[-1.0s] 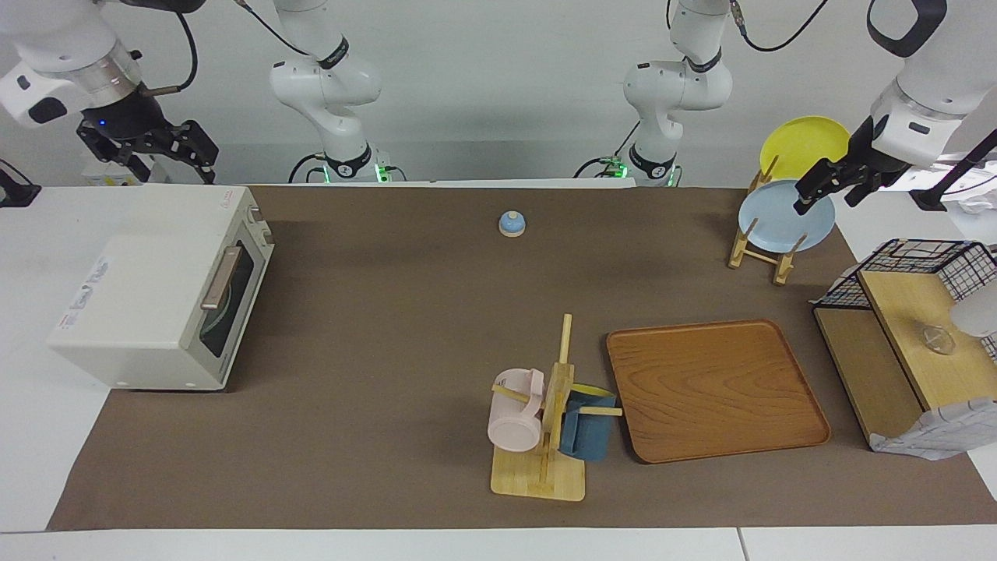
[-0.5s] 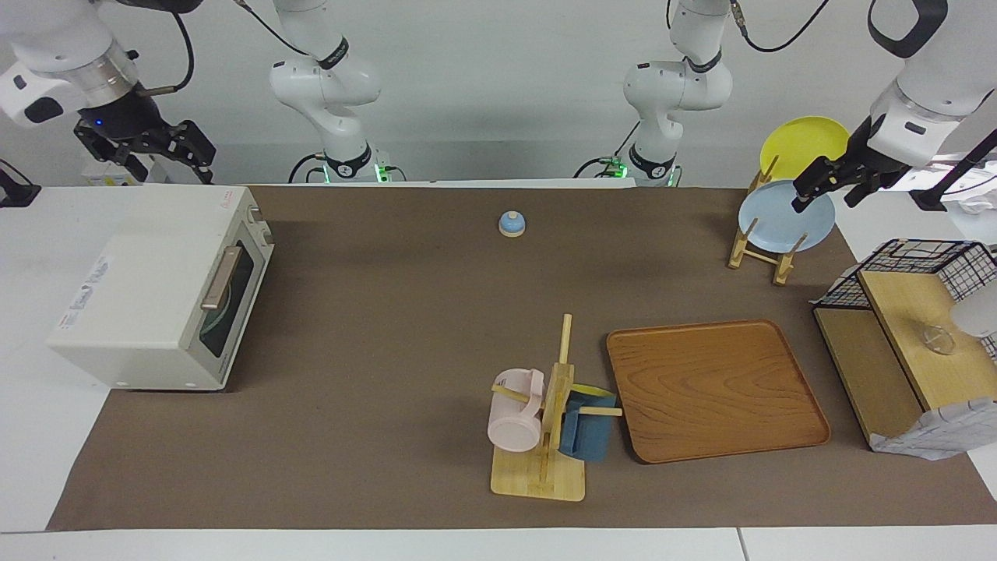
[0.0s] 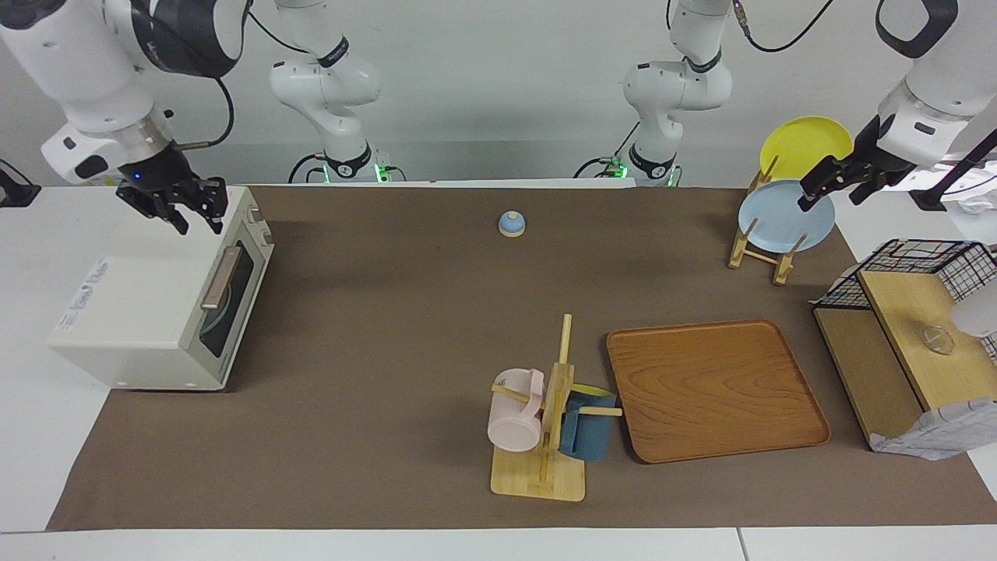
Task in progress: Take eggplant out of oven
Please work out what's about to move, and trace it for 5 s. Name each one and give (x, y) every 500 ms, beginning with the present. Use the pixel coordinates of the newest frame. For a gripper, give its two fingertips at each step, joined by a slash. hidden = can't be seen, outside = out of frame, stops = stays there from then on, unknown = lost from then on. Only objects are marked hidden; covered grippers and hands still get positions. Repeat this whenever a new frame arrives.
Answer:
oven door with glass window: (234, 301) (234, 301) (236, 302) (269, 310) (282, 323) stops
pale green plate: hidden hidden hidden (227, 305) (227, 305) (229, 307) (232, 312) (231, 316) (309, 300) (449, 306) (507, 313)
dark purple eggplant: hidden hidden hidden (202, 312) (202, 312) (203, 313) (205, 317) (207, 320) (288, 301) (432, 305) (490, 310)
robot's right gripper: (177, 224)/(216, 223) (225, 268)/(226, 268) (223, 272)/(224, 272) (303, 310)/(304, 310) (325, 336)/(328, 336) (289, 315)/(318, 316) (254, 306)/(282, 309) (270, 310)/(274, 311) (345, 297)/(346, 297) (503, 308)/(504, 308) (555, 319)/(556, 319)

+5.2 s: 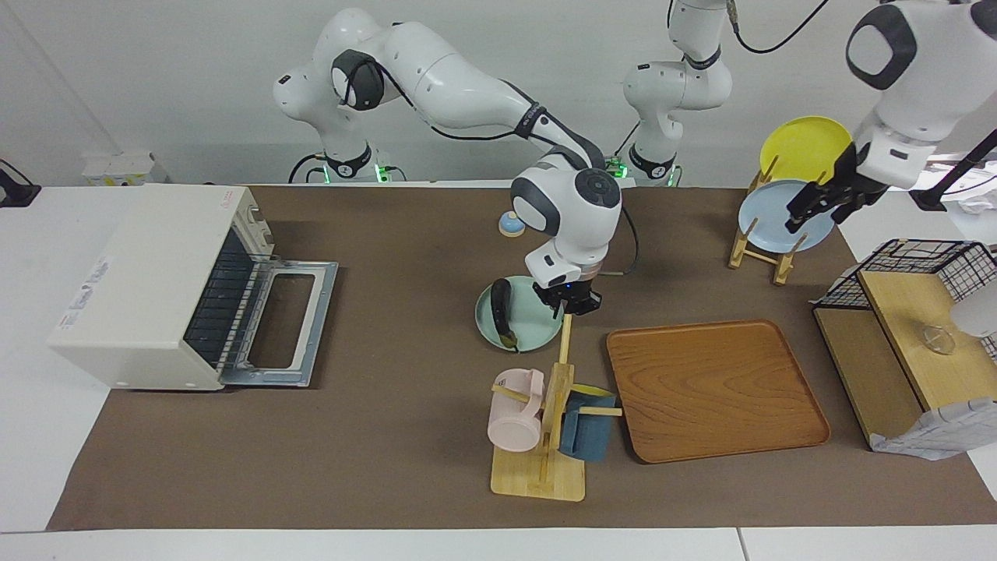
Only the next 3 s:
oven door with glass window: (282, 323) (282, 323) (282, 323) (280, 321) (244, 305) (234, 301) (234, 301)
dark purple eggplant: (502, 312) (511, 313) (513, 315) (516, 315) (639, 364) (718, 399) (709, 393)
robot's left gripper: (771, 236)/(813, 227) (605, 289)/(647, 281) (504, 321)/(543, 316) (505, 316)/(519, 314) (633, 360)/(648, 356) (703, 393)/(719, 389) (720, 353)/(761, 344)
robot's right gripper: (553, 317)/(562, 320) (414, 318)/(441, 323) (338, 337)/(340, 337) (322, 336)/(324, 336) (258, 304)/(267, 304) (215, 269)/(268, 268) (166, 196)/(225, 196)

